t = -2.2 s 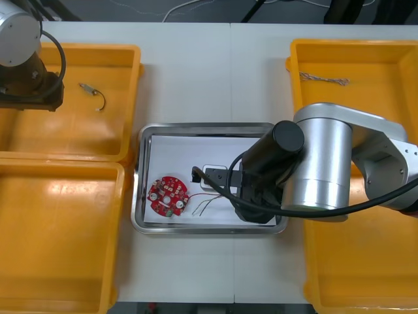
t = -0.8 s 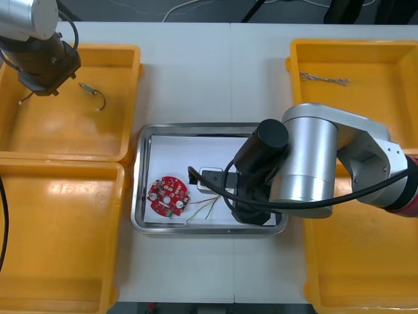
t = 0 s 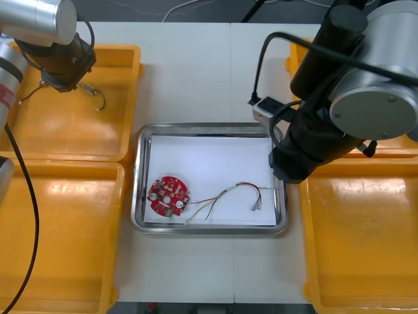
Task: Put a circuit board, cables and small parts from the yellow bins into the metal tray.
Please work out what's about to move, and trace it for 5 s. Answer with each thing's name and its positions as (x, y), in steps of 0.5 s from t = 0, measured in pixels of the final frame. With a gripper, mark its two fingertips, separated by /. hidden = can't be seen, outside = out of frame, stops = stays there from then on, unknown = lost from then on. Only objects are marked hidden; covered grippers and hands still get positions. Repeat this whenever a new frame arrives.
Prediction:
small motor with curved wire: (93, 94) (93, 94) (93, 94) (91, 95) (89, 97) (83, 96) (77, 84) (105, 85) (138, 137) (156, 153) (160, 153)
left gripper: (74, 89)/(89, 71) (78, 96)/(92, 79) (82, 99)/(95, 83) (84, 97)/(94, 88) (86, 97)/(93, 92) (81, 96)/(88, 92) (76, 83)/(83, 80) (105, 82)/(113, 80) (140, 133)/(148, 131) (157, 147)/(165, 147) (161, 148)/(169, 149)
right gripper: (278, 174)/(274, 156) (313, 145)/(313, 124) (342, 127)/(346, 102) (369, 127)/(376, 100) (385, 129)/(393, 101) (386, 130)/(394, 104) (388, 114)/(395, 88) (374, 85)/(381, 63) (353, 65)/(358, 47) (342, 65)/(342, 50) (330, 77)/(330, 62)

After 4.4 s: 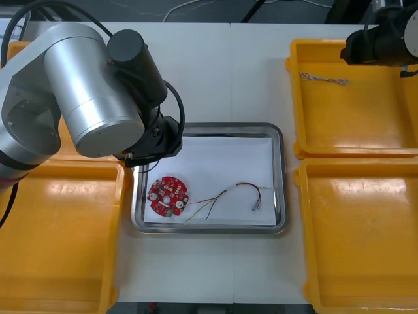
small motor with curved wire: (155, 153) (159, 153) (162, 153) (161, 152) (162, 154) stops
gray twisted cable: (324, 79) (324, 79) (324, 79) (324, 79) (324, 80) (322, 80) (325, 84) (335, 91) (353, 103) (349, 109) (347, 112)
left gripper: (157, 147)/(165, 147) (160, 148)/(168, 148) (163, 148)/(171, 149) (162, 148)/(170, 149) (160, 149)/(173, 150) (159, 147)/(178, 148) (127, 128)/(148, 124) (102, 106)/(127, 106) (86, 96)/(101, 98) (65, 86)/(78, 89) (56, 80)/(67, 79)
right gripper: (344, 63)/(345, 48) (332, 75)/(333, 60) (322, 85)/(323, 70) (319, 86)/(321, 72) (319, 84)/(322, 74) (319, 82)/(324, 77) (321, 84)/(326, 80) (333, 92)/(337, 87) (352, 103)/(356, 97) (352, 109)/(357, 97) (357, 115)/(362, 99)

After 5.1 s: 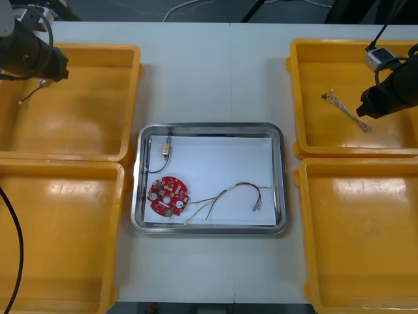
gray twisted cable: (347, 112) (347, 112) (347, 112) (347, 112) (346, 111) (353, 101) (356, 92) (343, 92) (316, 102) (283, 123) (251, 144)
left gripper: (56, 80)/(67, 77) (49, 84)/(60, 76) (42, 83)/(51, 72) (41, 79)/(48, 68) (48, 87)/(51, 74) (48, 88)/(47, 75) (48, 89)/(44, 76) (48, 88)/(43, 77) stops
right gripper: (359, 116)/(363, 99) (353, 115)/(358, 99) (344, 118)/(351, 105) (344, 118)/(351, 107) (346, 113)/(350, 108) (353, 102)/(357, 97) (357, 92)/(361, 88) (345, 92)/(349, 88) (318, 102)/(321, 97) (286, 123)/(289, 117) (255, 143)/(257, 138)

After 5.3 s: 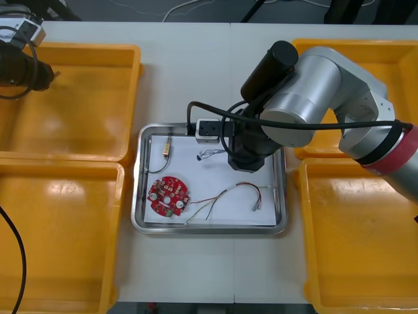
gray twisted cable: (232, 156) (230, 164) (228, 171) stops
small motor with straighter wire: (41, 85) (42, 85) (43, 85) (46, 83) (49, 81) (53, 86) (57, 96) (60, 110) (56, 117) (59, 112) (121, 121)
left gripper: (50, 86)/(44, 75) (51, 86)/(45, 76) (52, 86)/(46, 76) (54, 83)/(48, 76) (56, 80)/(50, 75) (60, 84)/(54, 79) (64, 93)/(58, 89) (68, 108)/(61, 104) (65, 113)/(58, 109) (69, 107)/(61, 103) (127, 115)/(120, 113)
right gripper: (236, 156)/(238, 150) (239, 163)/(241, 153) (242, 171)/(244, 156) (263, 153)/(265, 137) (289, 130)/(290, 112) (331, 129)/(335, 108) (371, 141)/(379, 117) (399, 164)/(411, 140) (404, 175)/(414, 158) (408, 182)/(417, 168) (408, 182)/(417, 168)

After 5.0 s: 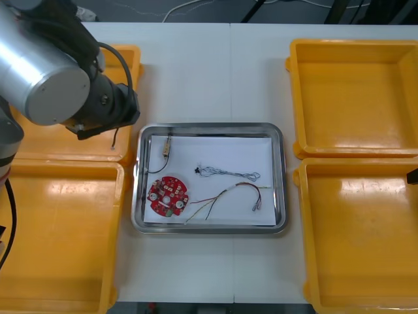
small motor with straighter wire: (121, 121) (174, 139) hidden hidden hidden hidden hidden hidden (178, 154) stops
left gripper: (127, 115)/(120, 113) (180, 135)/(172, 133) (192, 144)/(184, 141) (192, 142)/(184, 139) (186, 151)/(178, 148) (187, 152)/(176, 148) (187, 152)/(173, 148) (178, 146)/(162, 142) (167, 138)/(150, 134) (114, 133)/(108, 120) (63, 143)/(60, 124)

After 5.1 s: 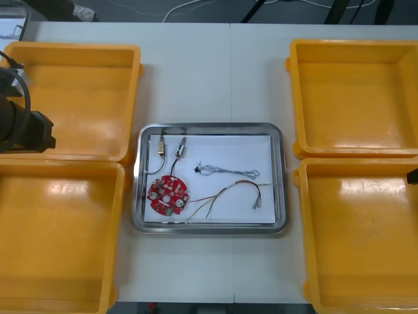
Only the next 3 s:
left gripper: (54, 145)/(51, 126) (49, 146)/(46, 128) (47, 151)/(44, 133) stops

